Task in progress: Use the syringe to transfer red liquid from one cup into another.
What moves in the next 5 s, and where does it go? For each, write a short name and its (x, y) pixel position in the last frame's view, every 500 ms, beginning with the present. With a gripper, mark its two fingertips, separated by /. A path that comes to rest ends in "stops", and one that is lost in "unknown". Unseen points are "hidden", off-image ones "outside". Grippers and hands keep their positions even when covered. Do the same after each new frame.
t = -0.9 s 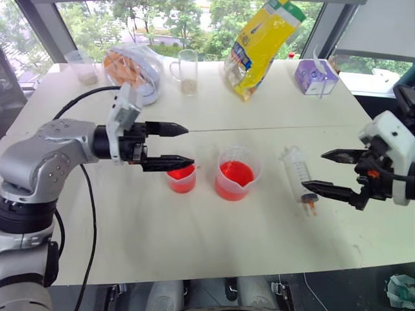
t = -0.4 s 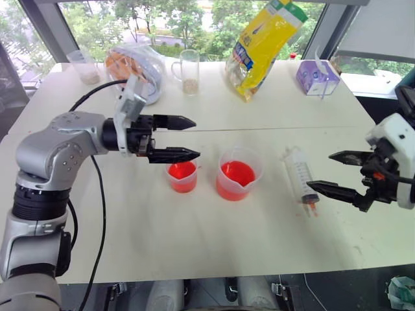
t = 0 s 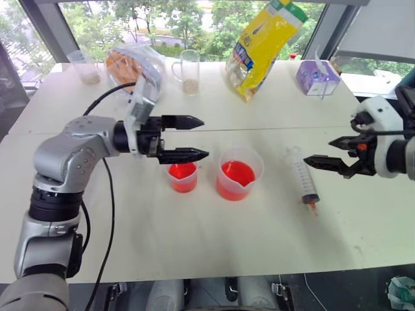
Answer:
clear plastic syringe: (302, 178) (305, 178) (306, 179) (284, 164) (262, 149) (243, 141) (239, 148) (238, 150) (239, 151) (241, 147) (240, 145)
left gripper: (204, 123)/(209, 153) (202, 126)/(209, 157) (198, 130)/(206, 160) (205, 115)/(211, 146) (212, 100)/(215, 131) (220, 91)/(222, 123) (230, 101)/(234, 132) (239, 112)/(244, 138) (241, 121)/(243, 126) (244, 115)/(246, 120) (242, 111)/(244, 116)
right gripper: (303, 159)/(328, 143) (290, 173)/(313, 161) (290, 179)/(305, 165) (269, 166)/(284, 152) (247, 153)/(263, 139) (229, 146)/(245, 132) (226, 153)/(242, 139) (225, 155)/(241, 141) stops

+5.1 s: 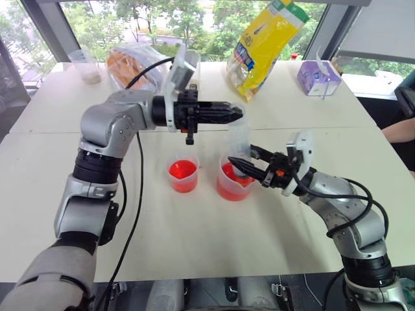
clear plastic syringe: (239, 144) (236, 141) (226, 111) (204, 86) (181, 115) (170, 128) (169, 129) (170, 130) (175, 114) (195, 92) (256, 81)
left gripper: (242, 110)/(243, 115) (232, 96)/(236, 111) (189, 50)/(200, 71) (143, 12)/(158, 25) (152, 40)/(162, 65) (159, 60)/(165, 82) (165, 78)/(167, 82) (166, 89)/(168, 94) (162, 83)/(174, 104) (166, 87)/(176, 115) (175, 101)/(183, 128)
right gripper: (228, 157)/(243, 143) (224, 153)/(239, 139) (212, 128)/(230, 111) (189, 108)/(208, 90) (169, 132)/(184, 116) (160, 143)/(173, 127) (160, 143)/(172, 127) (158, 143)/(172, 126) (162, 124)/(178, 107) (183, 98)/(199, 84) (242, 79)/(258, 73)

